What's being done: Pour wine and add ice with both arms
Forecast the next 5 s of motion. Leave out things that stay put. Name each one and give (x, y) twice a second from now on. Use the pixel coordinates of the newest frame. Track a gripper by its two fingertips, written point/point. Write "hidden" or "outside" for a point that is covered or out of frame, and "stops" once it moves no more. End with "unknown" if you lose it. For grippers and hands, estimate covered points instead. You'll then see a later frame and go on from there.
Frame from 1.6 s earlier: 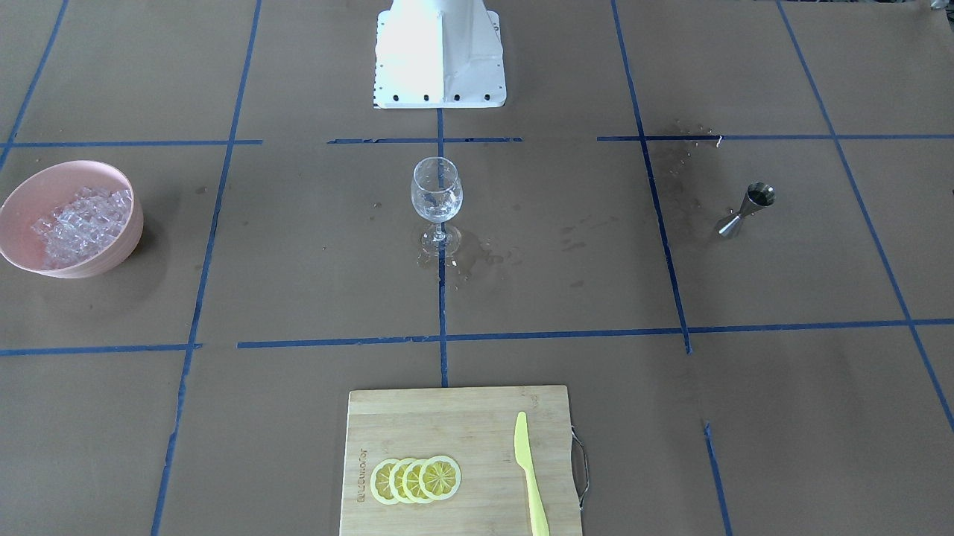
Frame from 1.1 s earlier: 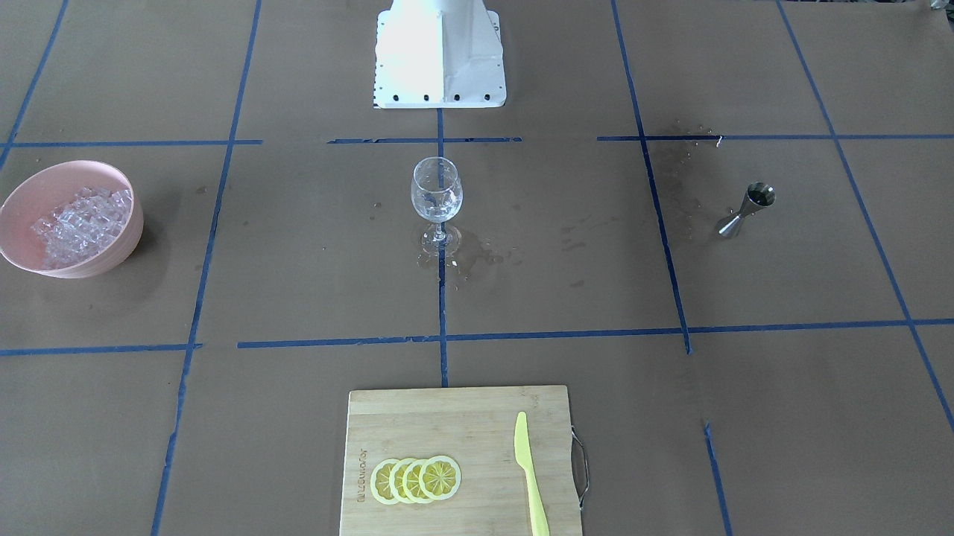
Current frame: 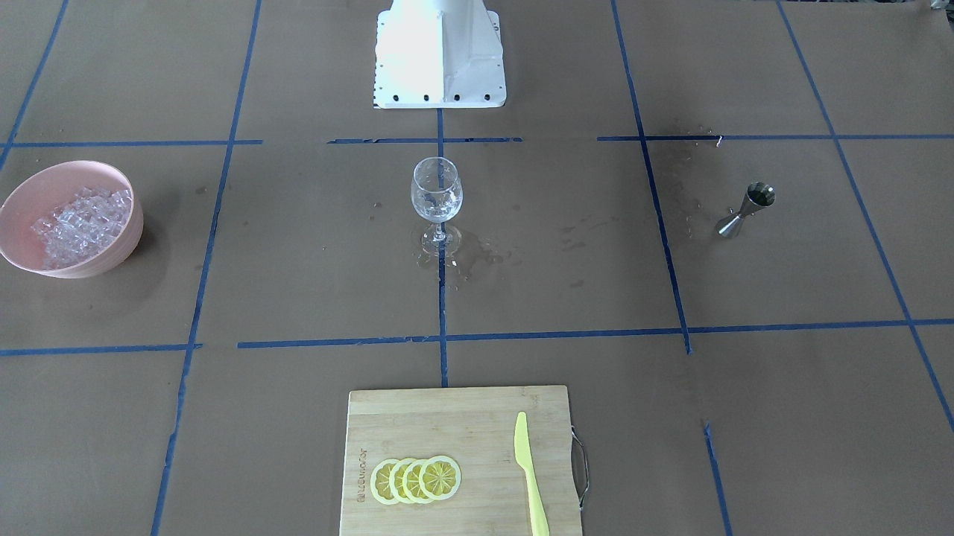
robot's left gripper: outside outside outside/(901, 162) (871, 176)/(820, 163) (806, 175)/(764, 161) (784, 184)/(737, 168) (771, 190)/(723, 178) (770, 206)/(722, 199) (780, 218)/(732, 215) (782, 224)/(741, 222) (766, 224)/(736, 223)

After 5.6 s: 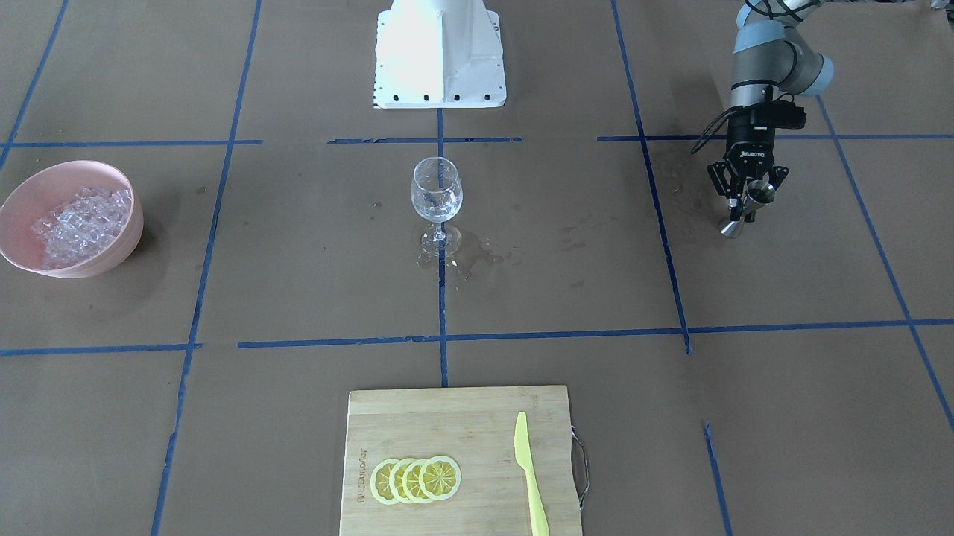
steel jigger: (748, 208) (755, 203) (692, 193) (624, 182) (566, 171) (538, 162) (517, 161) (499, 163) (489, 168) (484, 173) (482, 178)
robot's left gripper: (749, 223)/(737, 222) (758, 217)/(746, 216) (716, 206)/(704, 204) (610, 197)/(598, 192) (560, 188)/(548, 182) (537, 181)/(525, 175) (508, 182)/(496, 176) (504, 188)/(492, 184) (498, 185)/(489, 182) (489, 188)/(483, 185) (485, 193)/(481, 190)

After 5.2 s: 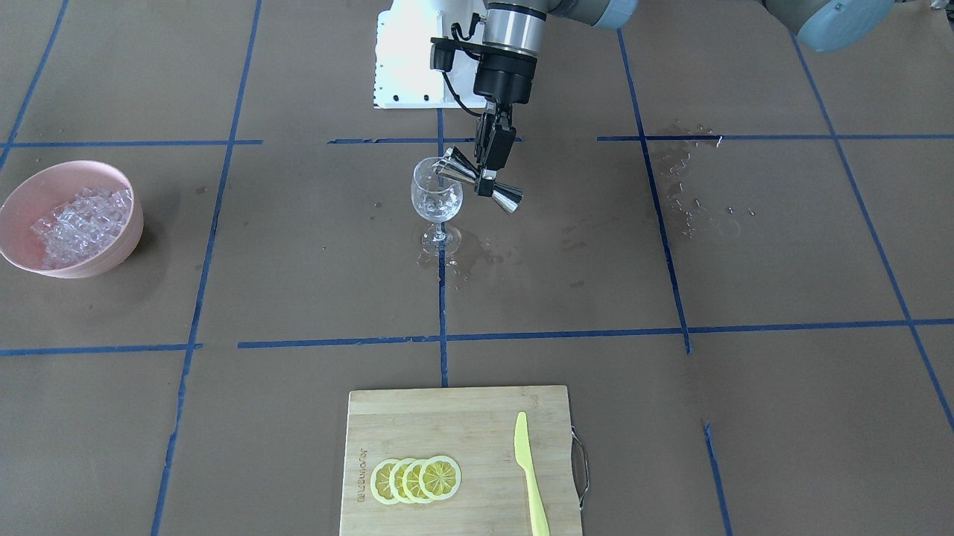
steel jigger: (481, 180) (483, 182) (483, 181) (483, 179) (487, 179) (513, 180) (538, 181) (588, 185) (649, 191) (709, 196) (724, 199)
robot's left gripper: (484, 194)/(481, 192) (486, 197)/(485, 194) (486, 195)/(487, 192) (485, 194)/(487, 191) (485, 194)/(484, 191) (505, 194)/(499, 190) (564, 201)/(552, 197) (675, 204)/(662, 200) (739, 222)/(727, 219) (729, 217)/(717, 214) (720, 216)/(709, 213)

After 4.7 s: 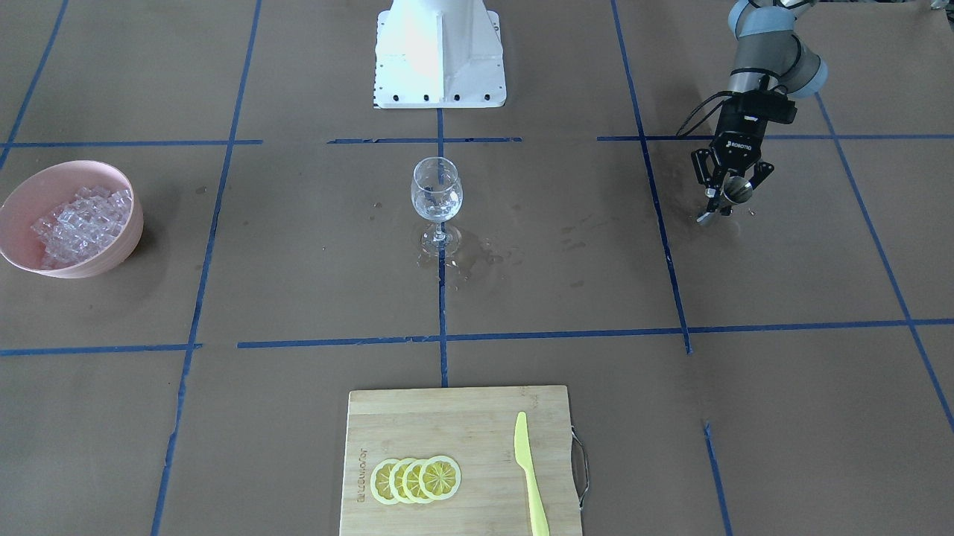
robot's left gripper: (725, 216)/(713, 213) (719, 215)/(707, 213) (716, 214)/(705, 212) (715, 213)/(700, 210) (714, 213)/(699, 209) (726, 212)/(692, 203) (738, 195)/(692, 180) (767, 164)/(723, 145) (816, 160)/(770, 140) (839, 162)/(793, 141) (840, 163)/(793, 142)
robot's right gripper: outside outside outside outside outside outside outside outside (39, 219)/outside (86, 217)/(37, 218) (95, 217)/(53, 214)

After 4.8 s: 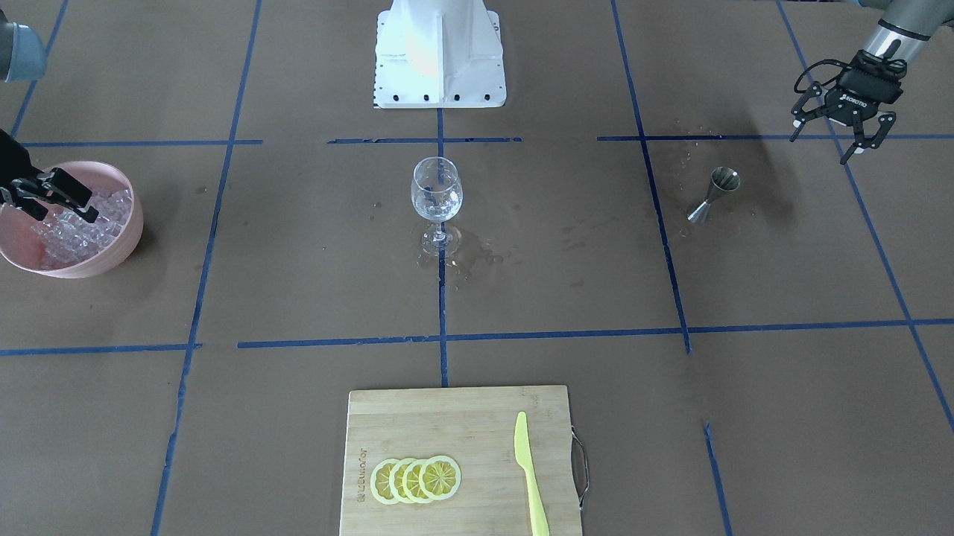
clear ice cube: (79, 219) (79, 219) (103, 216) (169, 206) (236, 197) (309, 182) (387, 164) (433, 167) (437, 197) stops
robot's left gripper: (840, 163)/(793, 142) (840, 163)/(793, 142) (845, 166)/(796, 146) (846, 167)/(797, 148) (845, 166)/(796, 146) (844, 167)/(796, 147) (842, 168)/(793, 149) (841, 169)/(793, 149) (841, 169)/(792, 149) (842, 176)/(794, 156) (889, 203)/(835, 186)
robot's right gripper: (94, 217)/(48, 215) (92, 217)/(61, 215) (82, 216)/(70, 216) (87, 204)/(75, 205) (205, 196)/(194, 198) (365, 168)/(354, 169) (438, 147)/(425, 148) (443, 149)/(429, 150) (446, 150)/(398, 151) (329, 178)/(275, 177) (133, 213)/(68, 219)

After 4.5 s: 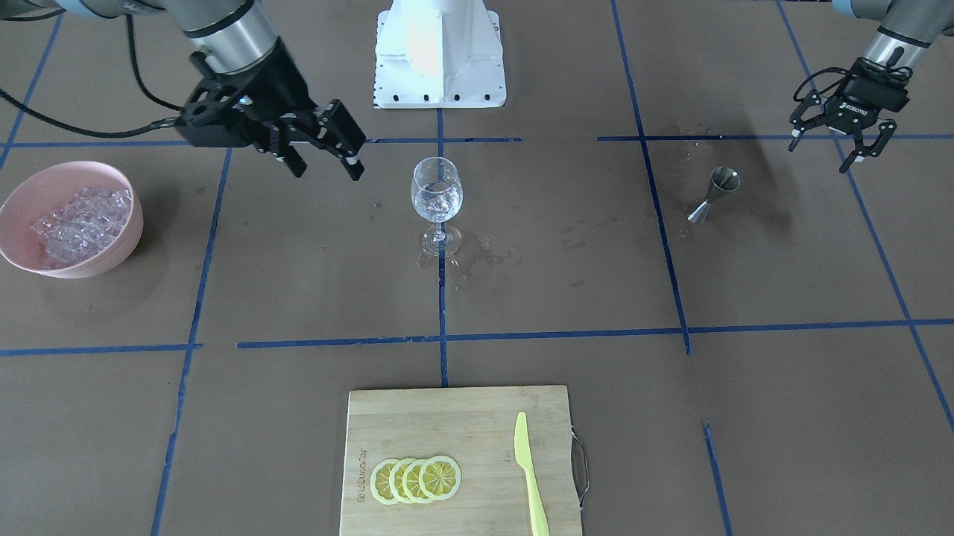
robot's left gripper: (842, 177)/(795, 157) (890, 204)/(837, 186) (938, 199)/(881, 182) outside/(897, 156) outside outside outside outside outside outside outside
robot's right gripper: (324, 179)/(270, 178) (127, 214)/(62, 220) outside outside outside outside outside outside stops

